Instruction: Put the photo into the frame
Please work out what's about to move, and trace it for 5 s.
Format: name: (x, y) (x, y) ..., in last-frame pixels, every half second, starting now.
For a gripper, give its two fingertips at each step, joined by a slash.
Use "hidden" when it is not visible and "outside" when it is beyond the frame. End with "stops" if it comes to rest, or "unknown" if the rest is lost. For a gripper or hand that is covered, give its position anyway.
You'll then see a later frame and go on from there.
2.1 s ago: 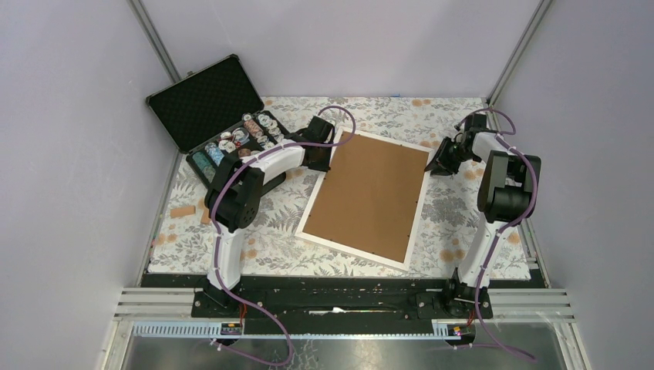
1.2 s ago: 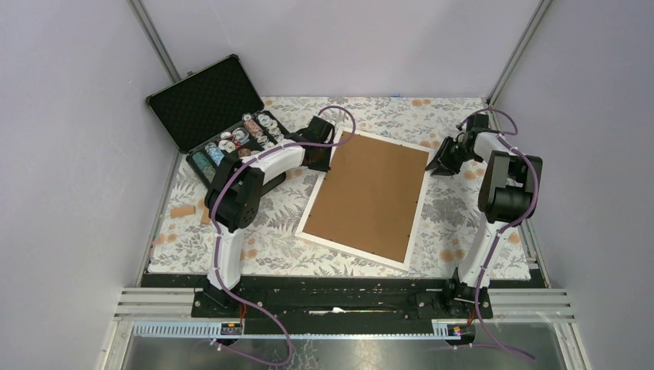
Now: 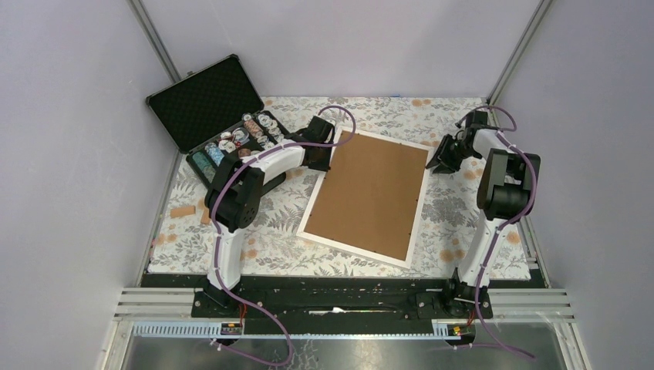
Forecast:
white picture frame with photo: (370, 193) (367, 190) (365, 187) (364, 185) (364, 183) (364, 183) (364, 183) (364, 183) (361, 183) (363, 183) (371, 183)
robot's left gripper: (323, 169)/(326, 170) (321, 167)/(324, 168) (318, 166)/(322, 167) (317, 166)/(320, 166) (317, 165)/(320, 166) (315, 165)/(319, 166) (298, 174)/(326, 173) (315, 251)/(339, 237) (324, 254)/(344, 238) (326, 246)/(346, 230) (308, 222)/(330, 210)
robot's right gripper: (426, 167)/(432, 171) (421, 161)/(429, 165) (417, 155)/(427, 158) (412, 152)/(424, 151) (409, 151)/(427, 147) (373, 155)/(393, 155) (411, 163)/(426, 167) (425, 181)/(427, 182) (415, 170)/(432, 180) (405, 166)/(418, 171) (415, 196)/(418, 199)

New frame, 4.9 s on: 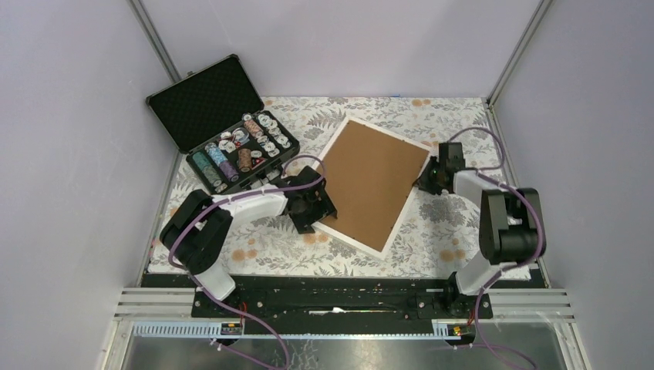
white picture frame with photo: (369, 184) (378, 180) (383, 177) (384, 177) (384, 177) (384, 177) (380, 183) stops
robot's left gripper: (314, 229)/(335, 216) (311, 194)/(333, 188) (314, 191)/(335, 191) (319, 192)/(327, 191) (303, 198)/(303, 198) (310, 191)/(330, 189) (315, 193)/(319, 193) (308, 192)/(311, 192) stops
robot's right gripper: (414, 186)/(418, 188) (411, 213)/(413, 216) (382, 219)/(401, 229) (445, 155)/(467, 170) (447, 172)/(464, 180) (450, 175)/(469, 185) (441, 185)/(456, 196) (445, 185)/(462, 196) (447, 194)/(456, 198) (443, 193)/(452, 197) (441, 193)/(451, 195)

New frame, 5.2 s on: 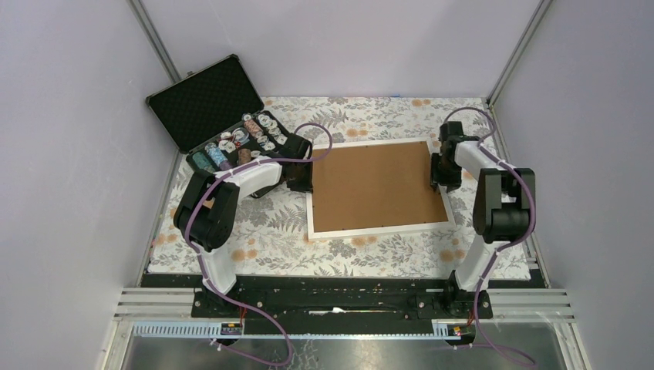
robot's left gripper: (308, 192)/(311, 192) (308, 191)/(311, 192) (308, 191)/(311, 192) (308, 191)/(311, 192) (308, 191)/(311, 192) (307, 192)/(311, 192) (307, 191)/(311, 191) (299, 193)/(308, 194) (288, 161)/(311, 164) (251, 162)/(280, 162) (237, 170)/(266, 168)
robot's right gripper: (433, 191)/(445, 192) (419, 177)/(433, 179) (433, 151)/(440, 153) (432, 154)/(438, 156) (431, 155)/(437, 156) (427, 156)/(434, 156) (402, 156)/(413, 153) (395, 145)/(420, 143) (410, 148)/(441, 147) (350, 236)/(369, 218) (353, 242)/(357, 229)

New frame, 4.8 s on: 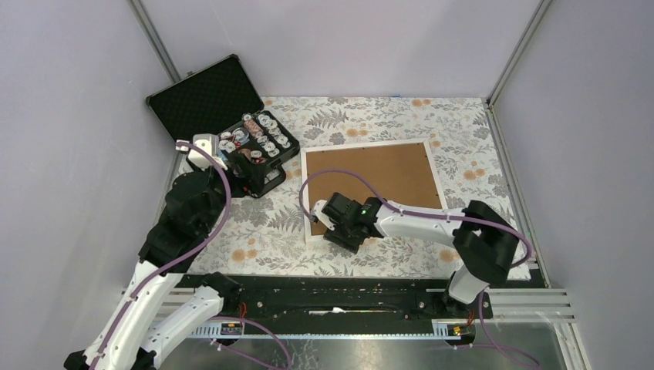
white picture frame with photo: (373, 189) (373, 189) (389, 196) (395, 199) (395, 199) (396, 192) (393, 182) (388, 172) (381, 161) (413, 125) (386, 187)
robot's left gripper: (235, 164)/(265, 163) (241, 177)/(269, 175) (245, 192)/(273, 181) (293, 223)/(311, 210) (308, 235)/(317, 219) (319, 215)/(321, 212) (318, 183)/(321, 178) (310, 166)/(313, 161) (309, 158)/(311, 152) (286, 128)/(301, 116) (266, 129)/(286, 121)
robot's right gripper: (350, 245)/(356, 231) (353, 239)/(357, 226) (354, 233)/(354, 233) (358, 236)/(358, 236) (357, 233)/(357, 233) (358, 228)/(358, 228) (335, 221)/(358, 199) (357, 195)/(378, 184) (364, 189)/(371, 185) (381, 173)/(392, 172) (361, 145)/(361, 145)

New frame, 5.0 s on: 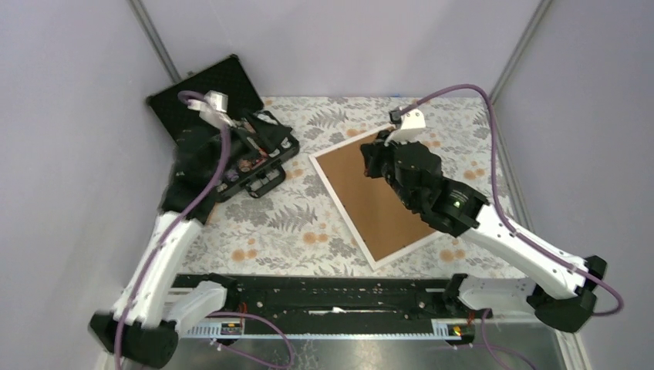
white picture frame with photo: (383, 192) (383, 192) (383, 192) (383, 192) (382, 192) (381, 192) (379, 192) (368, 179) (357, 166) (356, 164) (360, 151)
robot's left gripper: (273, 135)/(292, 127) (293, 197)/(312, 181) (291, 213)/(309, 196) (288, 216)/(306, 199) (291, 215)/(305, 198) (329, 213)/(335, 199) (340, 195)/(341, 190) (330, 167)/(332, 162) (316, 160)/(319, 154) (314, 157)/(317, 151) (307, 153)/(320, 132)
robot's right gripper: (362, 145)/(362, 145) (341, 214)/(360, 208) (339, 221)/(348, 218) (345, 225)/(355, 221) (351, 223)/(351, 223) (348, 220)/(348, 220) (347, 214)/(347, 214) (351, 216)/(371, 196) (340, 248)/(345, 217) (347, 214)/(356, 203) (354, 207)/(360, 202)

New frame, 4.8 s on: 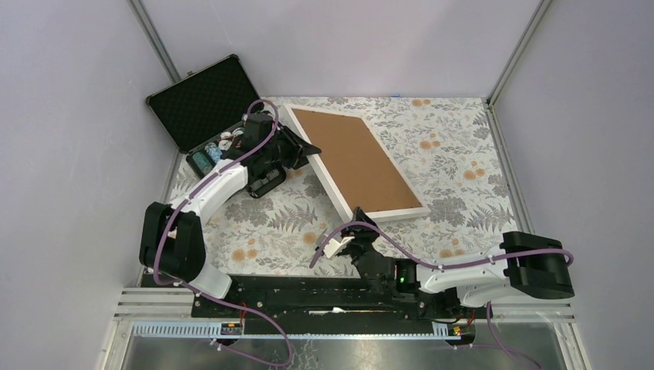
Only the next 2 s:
white picture frame with photo: (356, 162) (370, 130) (396, 149) (405, 156) (398, 178)
robot's left gripper: (315, 155)/(318, 149) (260, 120)/(282, 104) (258, 136)/(281, 124) (313, 178)/(334, 172) (323, 194)/(342, 187)
robot's right gripper: (351, 212)/(356, 207) (384, 175)/(396, 171) (431, 180)/(436, 183) (441, 196)/(447, 201) (444, 191)/(473, 207)

